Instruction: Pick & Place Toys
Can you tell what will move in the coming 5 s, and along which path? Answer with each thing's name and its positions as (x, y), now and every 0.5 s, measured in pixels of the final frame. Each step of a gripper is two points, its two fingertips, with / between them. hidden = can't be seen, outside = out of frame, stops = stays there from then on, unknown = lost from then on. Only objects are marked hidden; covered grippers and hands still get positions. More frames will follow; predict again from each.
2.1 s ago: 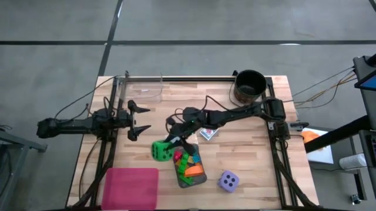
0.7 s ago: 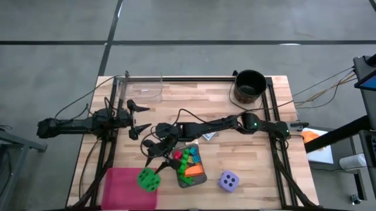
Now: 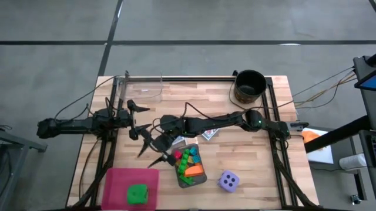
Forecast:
purple foam die: (229, 181) (229, 181) (229, 181) (229, 181) hidden hidden (229, 181) (230, 179) (227, 176) (222, 170) (206, 168)
robot's right gripper: (148, 167)/(139, 158) (152, 148)/(147, 136) (183, 143)/(182, 132) (216, 156)/(217, 144) (221, 173)/(223, 161) (222, 187)/(224, 175) (226, 191)/(229, 179) (231, 187)/(232, 179) (230, 182)/(230, 181) (226, 176)/(226, 176) (214, 169)/(214, 169)

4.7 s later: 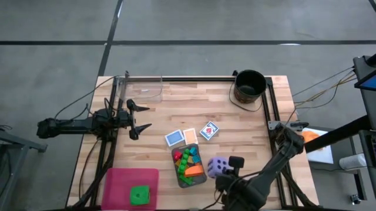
purple foam die: (219, 168) (199, 170) (185, 181) (204, 192) (224, 198) (220, 195) (222, 193) (222, 193) hidden hidden hidden
robot's right gripper: (223, 172)/(223, 172) (205, 174)/(205, 174) (186, 181)/(186, 181) (170, 176)/(170, 175) (171, 174)/(171, 173) (169, 188)/(168, 187) (180, 165)/(180, 165) (206, 167)/(206, 159) (219, 189)/(222, 171) (221, 202)/(226, 184) (224, 202)/(228, 185)

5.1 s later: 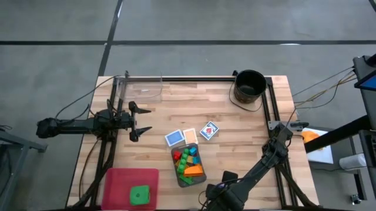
purple foam die: hidden hidden hidden hidden (216, 182) (196, 177) (177, 172) (162, 170) (155, 173) (147, 176) (150, 177)
robot's right gripper: (223, 203)/(227, 185) (222, 199)/(225, 183) (222, 196)/(222, 184) (223, 193)/(223, 188) (226, 174)/(226, 174) (217, 166)/(217, 166) (186, 170)/(186, 170) (165, 170)/(165, 170) (155, 171)/(155, 171) (154, 170)/(154, 170) (156, 172)/(155, 172)

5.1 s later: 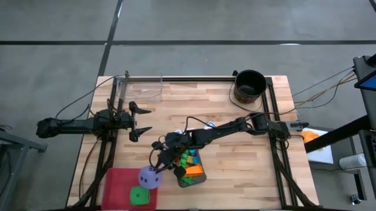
gray tray of toy blocks: (189, 165) (189, 165) (189, 165) (189, 165) (189, 165) (189, 165) (189, 165) (189, 165) (178, 155) (175, 153) (175, 153)
blue card deck: (175, 138) hidden (175, 138) (175, 138) (175, 138) (175, 138) (175, 138) (176, 135) (175, 121) stops
robot's left gripper: (151, 112)/(152, 127) (151, 112)/(152, 127) (151, 112)/(152, 127) (152, 113)/(153, 128) (158, 116)/(160, 130) (168, 120)/(170, 133) (173, 128)/(174, 141) (173, 128)/(175, 141) (168, 110)/(173, 120) (172, 114)/(175, 124) (175, 114)/(179, 127)
robot's right gripper: (156, 172)/(155, 171) (156, 170)/(150, 161) (149, 155)/(143, 145) (169, 141)/(166, 131) (194, 133)/(193, 123) (203, 133)/(202, 122) stops

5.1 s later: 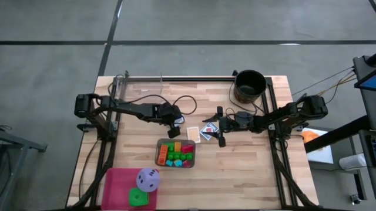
blue card deck: (175, 120) (175, 120) (175, 120) (175, 120) (175, 120) (175, 120) (175, 120) (175, 120) (175, 120) (181, 117) (186, 115)
robot's left gripper: (175, 115)/(180, 128) (173, 111)/(179, 123) (172, 112)/(178, 123) (171, 113)/(177, 124) (172, 112)/(178, 124) (172, 114)/(178, 125) (172, 113)/(179, 124) (172, 116)/(178, 127) (173, 115)/(177, 124) (176, 112)/(180, 121) (187, 111)/(190, 120)

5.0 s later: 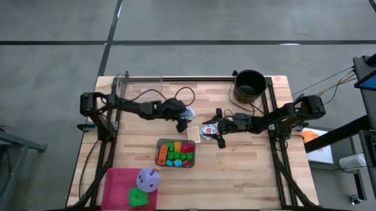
blue card deck: (186, 115) (170, 100) (155, 88) (146, 84) (148, 88) (150, 92) stops
robot's left gripper: (187, 111)/(190, 120) (174, 100)/(179, 109) (150, 82)/(159, 88) (143, 83)/(152, 87) (145, 88)/(155, 92) (149, 85)/(158, 90) (161, 95)/(166, 104) (167, 111)/(168, 124) (167, 115)/(167, 130) stops
robot's right gripper: (202, 134)/(202, 124) (202, 134)/(202, 124) (202, 134)/(202, 124) (202, 134)/(202, 124) (202, 134)/(202, 124) (202, 134)/(202, 124) (202, 134)/(202, 124) (206, 138)/(206, 124) (217, 139)/(214, 125) (216, 137)/(212, 124) (213, 136)/(207, 123)

